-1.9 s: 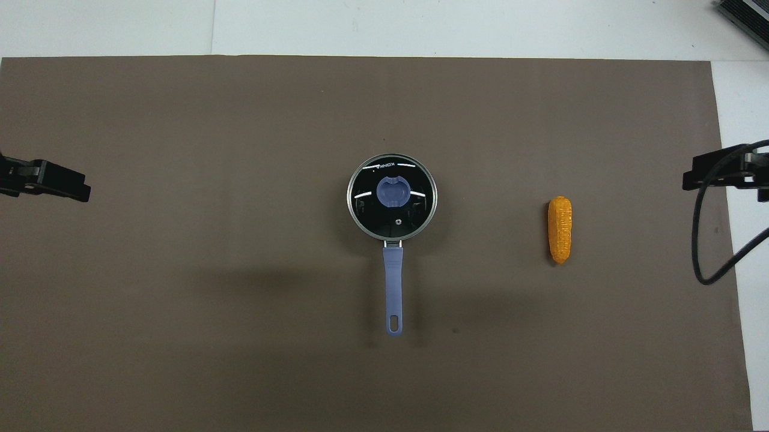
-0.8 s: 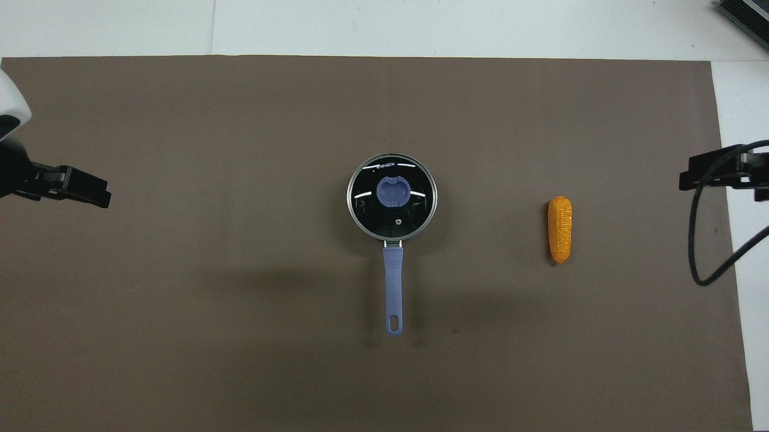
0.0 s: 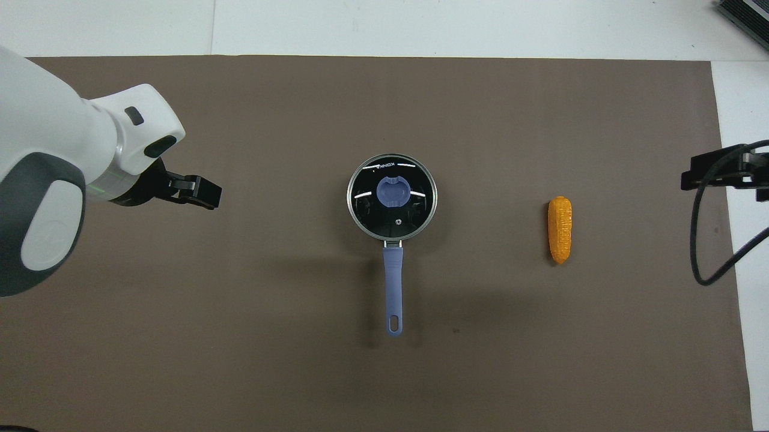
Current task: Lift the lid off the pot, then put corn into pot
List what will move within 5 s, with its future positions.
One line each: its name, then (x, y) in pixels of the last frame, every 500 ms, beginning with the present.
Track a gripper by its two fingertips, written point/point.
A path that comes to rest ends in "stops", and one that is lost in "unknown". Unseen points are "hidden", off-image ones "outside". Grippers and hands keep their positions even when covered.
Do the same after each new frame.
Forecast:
glass lid with blue knob: (392, 197) (392, 197) (392, 197) (392, 197) (392, 197) (392, 197) (392, 197) (392, 197) (389, 196) (388, 196) (380, 184)
robot's left gripper: (209, 200)/(150, 192) (279, 201)/(224, 192) (339, 205)/(288, 199) (384, 184)/(334, 187) (408, 180)/(359, 184) (418, 186)/(370, 190) (414, 189)/(367, 194) (418, 189)/(373, 200) (416, 190)/(374, 202) (409, 191)/(381, 199) (404, 176)/(375, 185)
robot's right gripper: (759, 192)/(688, 182) (759, 192)/(688, 182) (758, 193)/(687, 182) (740, 188)/(673, 178) (721, 195)/(658, 186) (663, 199)/(610, 191) (615, 199)/(568, 193) (588, 208)/(546, 203) (569, 219)/(534, 215) (555, 219)/(540, 217) (554, 214)/(539, 212)

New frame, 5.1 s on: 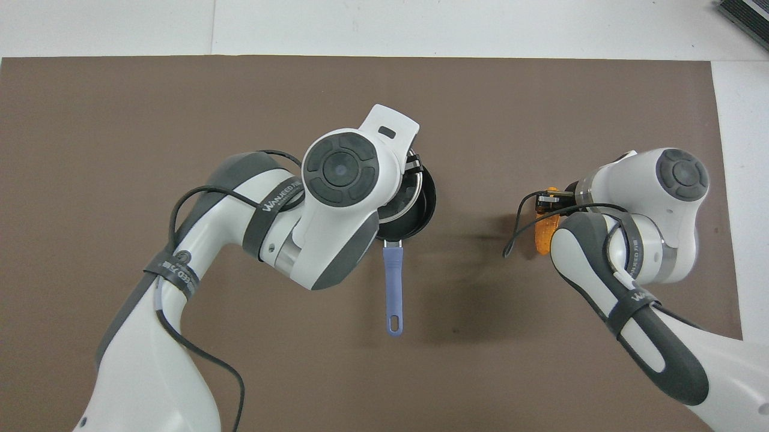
glass lid with blue knob: (379, 181) (311, 160) (243, 167) (186, 189) (151, 225) (146, 239) stops
yellow corn cob: (547, 221) (537, 196) (463, 193) (407, 197) (397, 196) stops
robot's left gripper: (397, 170)/(368, 180) (327, 148)/(300, 160) (255, 152)/(229, 163) (199, 177)/(174, 187) (160, 221)/(134, 228) (155, 241)/(125, 247) (147, 217)/(103, 223) (126, 189)/(77, 193) (120, 179)/(62, 176) (74, 194)/(9, 189) (65, 200)/outside
robot's right gripper: (555, 211)/(540, 208) (543, 185)/(527, 183) (473, 179)/(456, 175) (412, 189)/(395, 185) (410, 182)/(394, 179) (406, 189)/(387, 185) (418, 191)/(376, 182) (420, 179)/(375, 168) (503, 168)/(451, 151) (659, 183)/(599, 169) (749, 201)/(681, 195)

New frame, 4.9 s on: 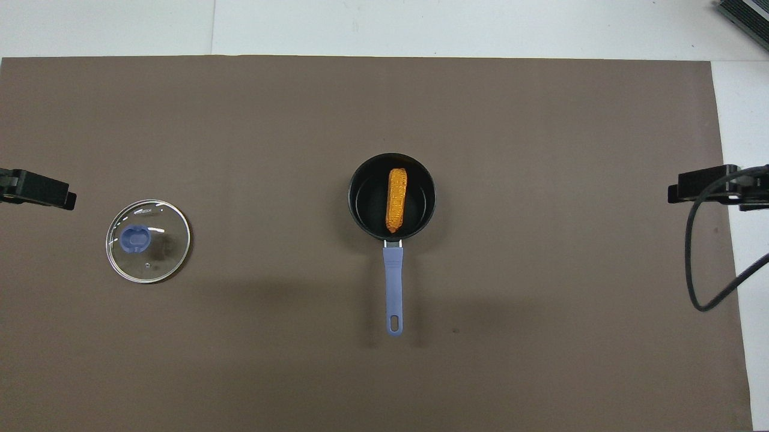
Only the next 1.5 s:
robot's left gripper: (65, 200)/outside (62, 214)/outside (52, 214)/outside (52, 214)/outside

